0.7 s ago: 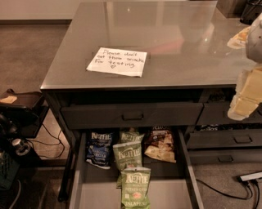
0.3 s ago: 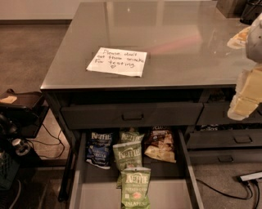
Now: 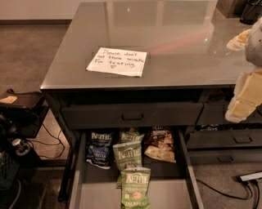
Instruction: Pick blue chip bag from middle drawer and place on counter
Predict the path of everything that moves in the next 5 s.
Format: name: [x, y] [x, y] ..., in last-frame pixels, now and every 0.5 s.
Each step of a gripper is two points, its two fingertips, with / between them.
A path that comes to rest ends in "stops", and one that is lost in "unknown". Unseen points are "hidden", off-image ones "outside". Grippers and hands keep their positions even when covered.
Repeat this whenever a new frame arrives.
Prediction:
robot gripper: [228, 47]/[230, 119] [210, 62]/[205, 133] [189, 81]/[180, 148] [166, 102]/[155, 163] [157, 110]/[145, 169] [149, 115]/[140, 172] [132, 122]/[126, 176] [117, 130]/[113, 180] [115, 133]/[112, 181] [114, 134]/[113, 180] [111, 133]/[112, 177]

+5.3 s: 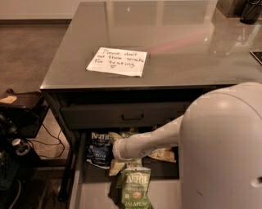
blue chip bag: [99, 149] [99, 149] [99, 149] [99, 149] [99, 149] [99, 149] [98, 150] [97, 148] [96, 148] [99, 151] [102, 155]
robot gripper: [109, 133]/[111, 175] [108, 132]/[107, 172] [108, 131]/[104, 170] [108, 131]/[104, 169] [108, 131]/[104, 168] [107, 132]/[103, 167] [104, 135]/[101, 165] [99, 139]/[96, 163] [96, 142]/[94, 162] [99, 145]/[99, 165] [102, 149]/[104, 168]

